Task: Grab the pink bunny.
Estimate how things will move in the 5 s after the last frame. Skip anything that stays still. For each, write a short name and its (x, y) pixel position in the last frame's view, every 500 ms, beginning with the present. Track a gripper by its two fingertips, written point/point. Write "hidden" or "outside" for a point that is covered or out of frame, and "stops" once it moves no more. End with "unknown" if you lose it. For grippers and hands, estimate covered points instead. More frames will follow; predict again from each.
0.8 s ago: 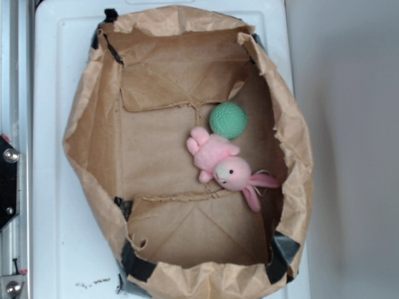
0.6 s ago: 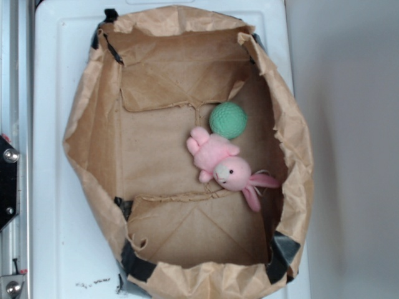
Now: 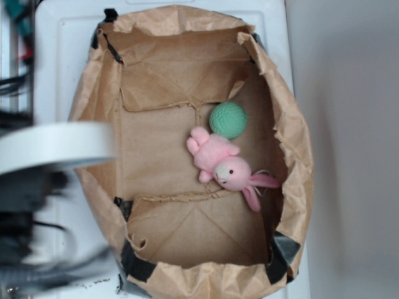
black robot gripper: outside (128, 148)/(128, 215) (166, 140)/(166, 206) (201, 134)/(201, 200) (204, 131)/(203, 196) (198, 122)/(194, 187) (205, 120)/(190, 179) (224, 127)/(204, 180) (234, 136)/(213, 187) (237, 147)/(212, 196) (229, 152)/(201, 198)

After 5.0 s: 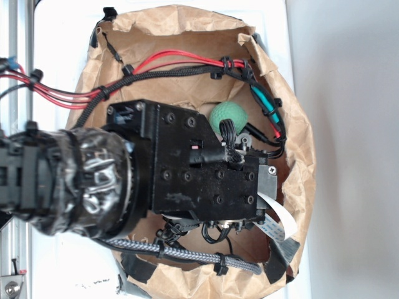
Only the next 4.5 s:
pink plush bunny: (224, 165) (224, 165) (226, 165) (234, 162) (242, 159) hidden hidden hidden (188, 167) (182, 165)
green textured ball: (228, 120) (228, 120) (230, 120) (232, 120) (225, 120) (215, 120) (209, 118) (208, 118) (205, 117) hidden
black robot gripper: (229, 152)/(201, 198) (227, 153)/(205, 197) (228, 155)/(208, 194) (240, 159)/(224, 191) (253, 164)/(241, 190) (251, 168)/(240, 191) (249, 169)/(239, 191) (238, 167)/(233, 190) (227, 154)/(227, 182) (211, 148)/(213, 177)

